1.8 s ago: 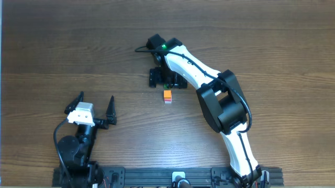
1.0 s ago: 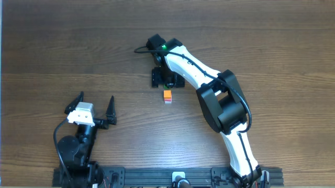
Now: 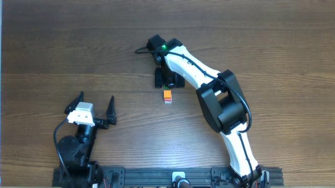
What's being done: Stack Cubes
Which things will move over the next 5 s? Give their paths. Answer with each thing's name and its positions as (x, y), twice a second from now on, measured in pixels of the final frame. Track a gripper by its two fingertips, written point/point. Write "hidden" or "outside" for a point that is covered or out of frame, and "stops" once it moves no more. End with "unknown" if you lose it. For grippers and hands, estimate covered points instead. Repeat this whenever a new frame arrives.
robot's right gripper: (163, 87)/(177, 86) (165, 87)/(175, 86) (166, 87)/(173, 86) (166, 87)/(171, 87) (166, 87)/(171, 87) (167, 87)/(170, 87) (167, 85)/(171, 85) (167, 82)/(170, 82) (166, 75)/(170, 75) (165, 79)/(169, 79) (165, 86)/(169, 85)

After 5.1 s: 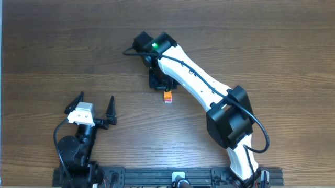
robot's right gripper: (166, 88)/(170, 88) (166, 90)/(171, 90) (165, 94)/(169, 93) stops

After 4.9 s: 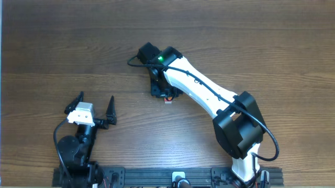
robot's right gripper: (164, 95)/(171, 94) (165, 94)/(171, 94) (164, 94)/(172, 93) (160, 94)/(177, 93) (157, 91)/(181, 89) (154, 66)/(180, 63) (160, 70)/(182, 67) (157, 69)/(179, 67) (158, 73)/(179, 71) (160, 72)/(176, 71) (162, 72)/(174, 72)

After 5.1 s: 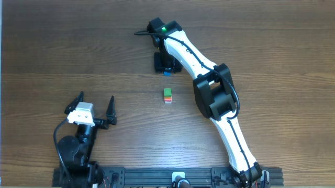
blue cube: (167, 71) (167, 71) (168, 72) (170, 71) (170, 63) hidden hidden hidden hidden (166, 88) (167, 89)
robot's right gripper: (163, 72)/(174, 72) (165, 73)/(172, 72) (166, 73)/(171, 72) (167, 73)/(172, 73) (166, 62)/(171, 61) (158, 64)/(163, 63) (172, 82)/(177, 82) (168, 87)/(173, 87) (166, 90)/(171, 89) stops

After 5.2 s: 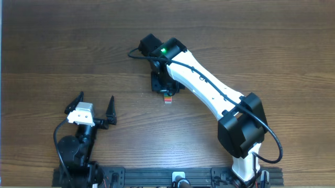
robot's right gripper: (164, 91)/(170, 91) (165, 92)/(170, 91) (164, 92)/(170, 91) (164, 92)/(170, 91) (162, 92)/(172, 91) (158, 92)/(176, 91) (152, 76)/(178, 72) (182, 50)/(218, 41) (224, 57)/(264, 56) (242, 66)/(276, 69) (236, 89)/(266, 91)

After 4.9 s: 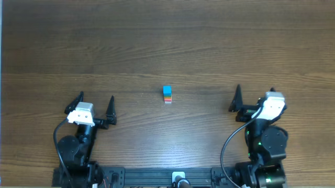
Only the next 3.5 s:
robot's right gripper: (238, 86)/(269, 88) (232, 91)/(260, 93) (248, 91)/(276, 97) (244, 91)/(272, 96) (240, 93)/(269, 96) stops

